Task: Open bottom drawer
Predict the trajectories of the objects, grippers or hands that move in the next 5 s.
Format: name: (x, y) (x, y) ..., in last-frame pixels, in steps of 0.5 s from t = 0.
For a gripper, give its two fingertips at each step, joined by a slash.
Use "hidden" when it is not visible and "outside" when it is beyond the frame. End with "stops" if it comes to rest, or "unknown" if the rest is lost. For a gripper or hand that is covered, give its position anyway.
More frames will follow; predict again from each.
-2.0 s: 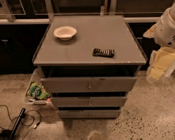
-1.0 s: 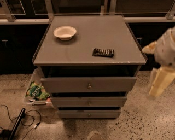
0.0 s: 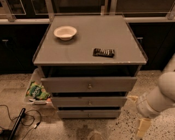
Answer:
robot gripper with yellow fingers: (127, 97)/(139, 138) (126, 99)/(138, 138) (121, 105)/(133, 139) (116, 113)/(126, 139) (113, 114)/(123, 139) (114, 112)/(121, 138) (116, 105)/(118, 132) (115, 104)/(116, 130) (112, 106)/(113, 132) (110, 108)/(110, 133) (108, 107)/(108, 131)

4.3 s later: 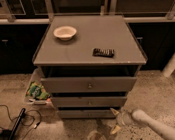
robot gripper with yellow fingers: (110, 108)/(111, 134) (108, 108)/(109, 132) (106, 107)/(107, 129) (105, 107)/(105, 128) (103, 107)/(105, 129) (104, 107)/(105, 129) (103, 107)/(104, 126) (103, 109)/(103, 120) (102, 111)/(102, 118) (103, 113)/(104, 119) (103, 113)/(104, 120)

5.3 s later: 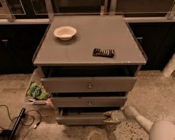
robot gripper with yellow fingers: (103, 114)/(104, 121) (104, 111)/(107, 130) (105, 113)/(107, 130) (108, 117)/(108, 126) (117, 121)/(116, 123) (112, 121)/(111, 122) (106, 121)/(106, 122) (106, 114)/(108, 130) (107, 109)/(111, 135) (106, 109)/(109, 134) (106, 111)/(108, 135)

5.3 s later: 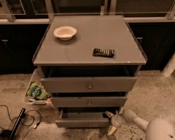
grey bottom drawer: (89, 117) (89, 118) (89, 119) (89, 121) (89, 121) (89, 121) (89, 122) (89, 124) (89, 125) stops
robot gripper with yellow fingers: (105, 112)/(108, 135) (105, 115)/(106, 131) (106, 119)/(106, 128) (107, 122)/(107, 131) (107, 123)/(107, 132) (108, 123)/(108, 134) (109, 123)/(112, 139) (110, 128)/(110, 137) (110, 132)/(110, 139) stops

